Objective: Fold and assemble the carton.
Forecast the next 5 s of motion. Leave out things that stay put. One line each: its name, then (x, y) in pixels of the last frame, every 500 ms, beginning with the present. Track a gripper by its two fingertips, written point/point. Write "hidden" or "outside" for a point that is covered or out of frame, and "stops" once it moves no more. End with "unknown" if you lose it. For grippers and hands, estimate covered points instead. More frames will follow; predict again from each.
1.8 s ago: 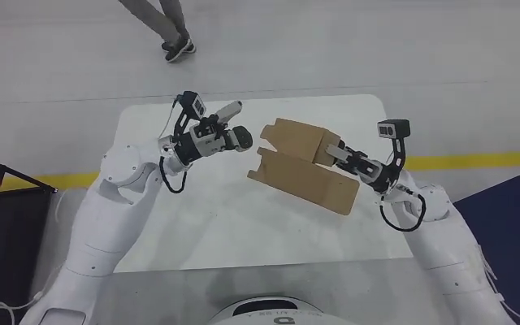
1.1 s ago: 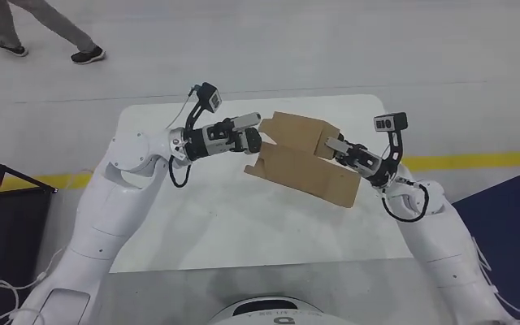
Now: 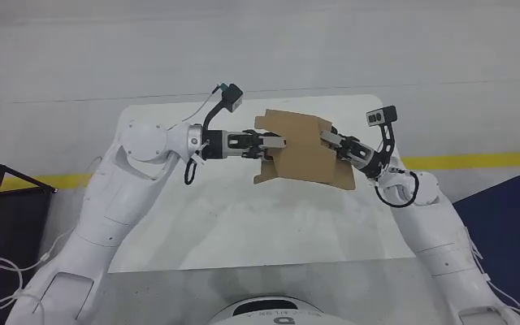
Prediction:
brown cardboard carton: (303, 149) (301, 146) (298, 147) (300, 149) (296, 146) (292, 144) (293, 145) (295, 148) (298, 151) (298, 150) (303, 147)
robot's left gripper: (279, 147)/(287, 142) (277, 144)/(286, 140) (279, 146)/(290, 145) (286, 140)/(287, 140) (277, 125)/(277, 125) (274, 125)/(274, 125) (274, 128)/(274, 128) (274, 128)/(274, 128) (283, 132)/(283, 132) (281, 129)/(281, 129) (215, 117)/(223, 98)
robot's right gripper: (320, 132)/(320, 132) (320, 130)/(320, 130) (315, 133)/(315, 133) (314, 137)/(314, 137) (313, 145)/(312, 145) (357, 126)/(332, 131) (342, 135)/(321, 140) (326, 144)/(312, 148) (314, 150)/(303, 153) (300, 154)/(300, 154) (319, 134)/(319, 134)

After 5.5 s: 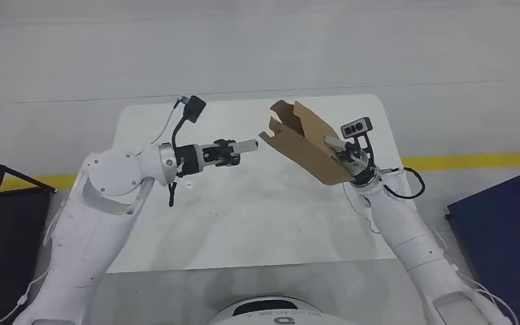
brown cardboard carton: (311, 144) (316, 153) (317, 157) (321, 155) (335, 150) (337, 148) (332, 152) stops
robot's left gripper: (238, 151)/(258, 144) (253, 154)/(281, 145) (263, 154)/(294, 144) (261, 153)/(294, 144) (236, 141)/(259, 123) (257, 144)/(283, 131) (271, 142)/(301, 130) (279, 148)/(314, 139) (277, 129)/(313, 116) (285, 134)/(328, 126) (277, 141)/(319, 140)
robot's right gripper: (324, 136)/(323, 136) (326, 147)/(325, 147) (326, 151)/(325, 151) (325, 149)/(325, 150) (354, 142)/(353, 142) (357, 140)/(357, 140) (349, 143)/(349, 143) (343, 149)/(343, 149) (340, 152)/(339, 152) (344, 152)/(343, 152) (344, 150)/(343, 150)

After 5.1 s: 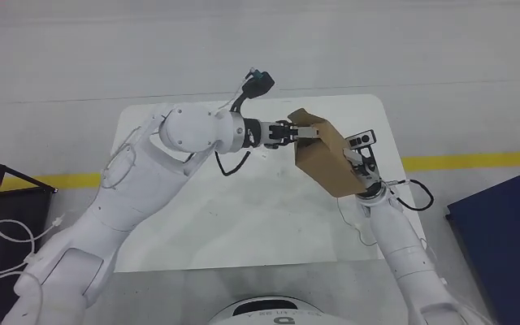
brown cardboard carton: (329, 155) (327, 153) (324, 151) (318, 148) (316, 147) (309, 157) (306, 161) (308, 160) (307, 157) stops
robot's left gripper: (277, 137)/(318, 133) (248, 125)/(279, 110) (248, 117)/(249, 68) (258, 139)/(245, 62) (254, 133)/(235, 54) (262, 138)/(253, 69) (277, 146)/(278, 80) (280, 153)/(285, 89) (278, 151)/(281, 86) (270, 134)/(268, 69) (286, 142)/(290, 91)
robot's right gripper: (343, 149)/(342, 150) (342, 147)/(341, 147) (337, 145)/(336, 145) (324, 147)/(323, 147) (325, 146)/(324, 146) (315, 160)/(314, 160) (313, 164)/(312, 164) (313, 162)/(313, 162) (312, 158)/(312, 158) stops

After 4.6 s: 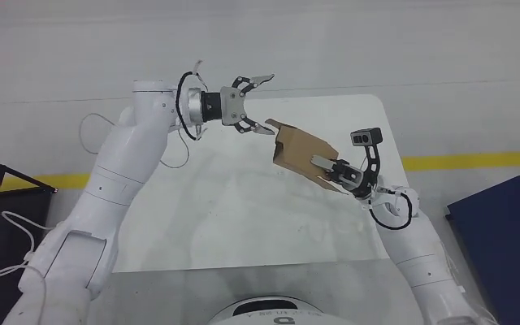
brown cardboard carton: (305, 155) (305, 156) (305, 157) (308, 153) (311, 150) (311, 151) (312, 152) (312, 153) (313, 152) stops
robot's left gripper: (273, 136)/(273, 73) (285, 142)/(289, 91) (284, 148)/(289, 99) (285, 159)/(292, 109) (275, 176)/(283, 113) (263, 152)/(265, 81) (267, 136)/(266, 70) (294, 130)/(297, 102) (296, 137)/(300, 115) (290, 147)/(295, 119) (286, 168)/(295, 126)
robot's right gripper: (311, 157)/(311, 157) (311, 157)/(311, 157) (309, 158)/(309, 158) (312, 156)/(312, 156) (317, 151)/(317, 151) (317, 152)/(317, 152) (317, 156)/(316, 156) (318, 155)/(317, 155) (319, 153)/(318, 153) (319, 150)/(319, 150) (318, 148)/(317, 148)

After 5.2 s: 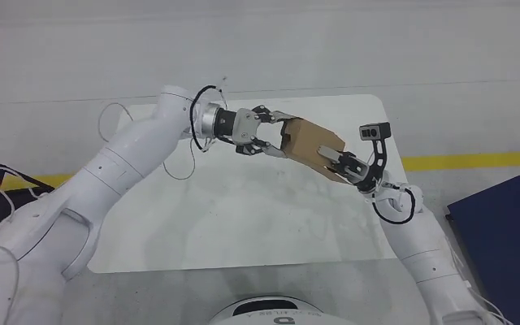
robot's left gripper: (285, 160)/(294, 115) (260, 116)/(259, 83) (282, 128)/(285, 102) (297, 139)/(302, 118) (295, 150)/(300, 129) (287, 163)/(296, 124) (282, 169)/(293, 124) (284, 174)/(296, 134) (287, 178)/(300, 141) (288, 181)/(301, 145) (291, 183)/(305, 147)
robot's right gripper: (318, 147)/(318, 147) (319, 148)/(319, 148) (320, 149)/(320, 149) (323, 152)/(323, 152) (324, 153)/(323, 153) (321, 151)/(321, 151) (320, 147)/(320, 147) (320, 146)/(320, 146) (321, 148)/(320, 148) (324, 151)/(323, 151) (325, 155)/(325, 155)

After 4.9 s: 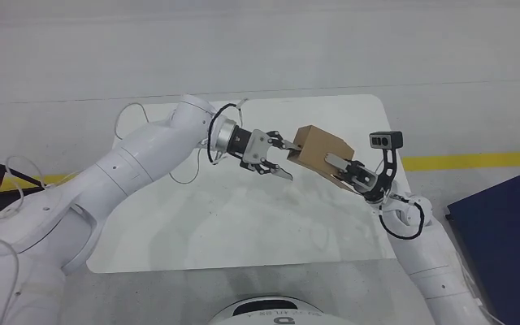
brown cardboard carton: (321, 154) (321, 158) (323, 157) (324, 158) (311, 164) (291, 179) (290, 180) (288, 181) (288, 177) (286, 162) (286, 161)
robot's left gripper: (290, 182)/(304, 146) (293, 184)/(307, 148) (284, 174)/(298, 127) (240, 155)/(240, 91) (207, 163)/(197, 102) stops
robot's right gripper: (325, 155)/(325, 154) (324, 158)/(324, 158) (326, 158)/(326, 158) (330, 157)/(330, 157) (306, 168)/(306, 168) (296, 190)/(296, 189) (294, 173)/(295, 128) (313, 179)/(329, 137) (299, 208)/(312, 178) (302, 161)/(318, 145) (290, 160)/(309, 147)

